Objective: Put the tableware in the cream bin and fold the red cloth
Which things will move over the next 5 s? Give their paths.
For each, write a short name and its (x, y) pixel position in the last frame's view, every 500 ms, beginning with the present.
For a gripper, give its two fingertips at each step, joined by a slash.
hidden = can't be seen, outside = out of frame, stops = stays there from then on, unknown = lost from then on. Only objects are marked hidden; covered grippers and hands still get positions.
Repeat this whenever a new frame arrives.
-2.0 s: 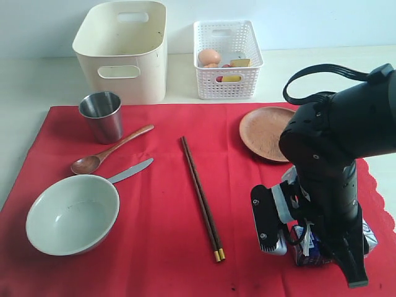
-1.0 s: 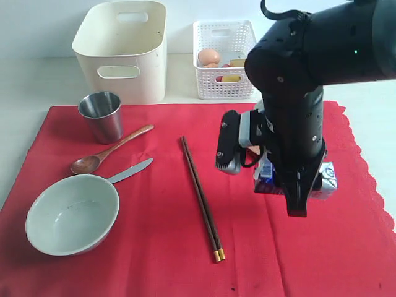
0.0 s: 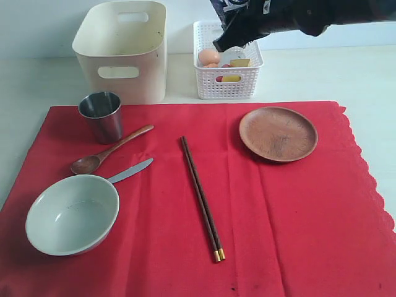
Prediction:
blue and white milk carton: (236, 32) (227, 45) (218, 51) (217, 50) (217, 50) (217, 50) (217, 50) (217, 50) hidden hidden hidden
robot's right gripper: (224, 29)/(244, 14) (215, 40)/(235, 33) (209, 37)/(240, 27) (222, 10)/outside (224, 9)/(265, 7) (193, 40)/(231, 35) (135, 84)/(175, 72) (103, 160)/(140, 140) (96, 194)/(132, 171) (100, 194)/(112, 186) (101, 192)/(104, 190)

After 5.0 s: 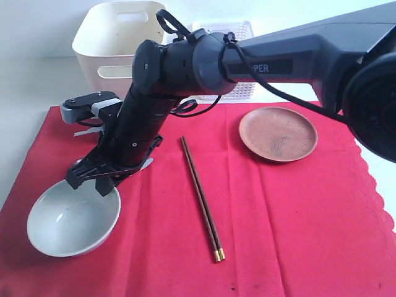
white bowl: (74, 217) (59, 201) (86, 108) (94, 76) (101, 44) (108, 33) (114, 51) (120, 69) (121, 72) hidden (121, 72)
robot's right gripper: (101, 192)/(104, 190) (89, 174)/(92, 173) (116, 91)/(118, 90) (124, 10)/(127, 10) (130, 15)/(132, 15) (132, 20)/(139, 22) (122, 20)/(146, 25) (109, 11)/(134, 17) (109, 55)/(134, 54) (108, 106)/(130, 96) (109, 112)/(126, 106)

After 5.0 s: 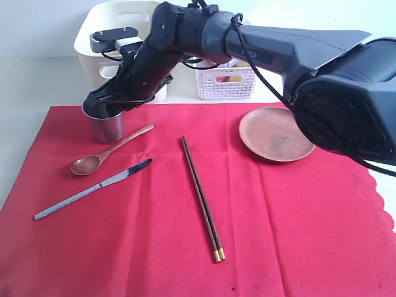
steel cup: (104, 118) (92, 84) (81, 49) (105, 14) (129, 26) (120, 60) (129, 66) stops
robot's right gripper: (109, 112)/(126, 106) (116, 112)/(118, 111) (96, 45)/(98, 45) (115, 0)/(117, 0) (141, 20)/(145, 20) (140, 23)/(161, 25) (142, 9)/(167, 10) (169, 23)/(194, 19) (238, 7)/(240, 6) (297, 32)/(297, 32) (334, 86)/(334, 86)

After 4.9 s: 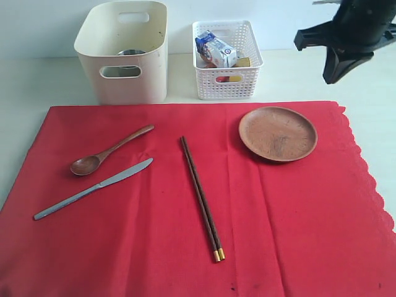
brown wooden plate: (278, 134) (278, 134) (278, 134) (278, 134) (278, 134) (274, 135) (270, 135) (259, 111) (223, 68) (165, 39) (122, 22)
robot's right gripper: (327, 80)/(327, 80) (350, 98)/(350, 98) (329, 118)/(329, 118) (320, 114)/(324, 115) (296, 124)/(315, 128) (298, 129)/(305, 130) (298, 128)/(303, 129) (292, 98)/(296, 100) (267, 55)/(269, 58) (207, 18)/(210, 20) outside/(154, 1)

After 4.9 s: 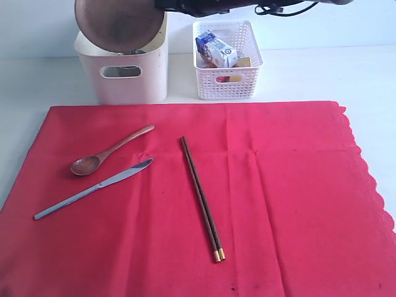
brown wooden plate: (119, 16) (130, 46) (127, 54) stops
pair of dark gold-tipped chopsticks: (202, 199) (202, 199) (202, 199) (202, 199) (202, 199) (202, 199) (202, 199) (202, 197) (203, 197) (210, 202) (212, 203)
robot's right gripper: (156, 1)/(160, 3) (147, 3)/(162, 11) (125, 0)/(143, 11) outside (201, 30)/(201, 30) (235, 94)/(236, 94) (196, 176)/(214, 162) (187, 194)/(207, 177) (189, 192)/(195, 186) (201, 189)/(202, 188) (193, 171)/(193, 171)

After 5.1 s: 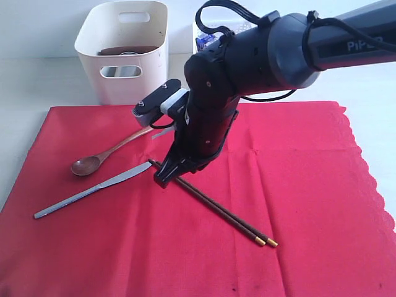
pair of dark gold-tipped chopsticks: (212, 203) (212, 203) (210, 197) (203, 180) (197, 163) (164, 90) (132, 16) (130, 13) (154, 25) (159, 28) (158, 28)
robot's right gripper: (191, 169)/(191, 168) (183, 202)/(200, 183) (189, 204)/(195, 197) (195, 198)/(201, 192) (175, 155)/(181, 149) (129, 19)/(137, 15) outside outside outside outside outside

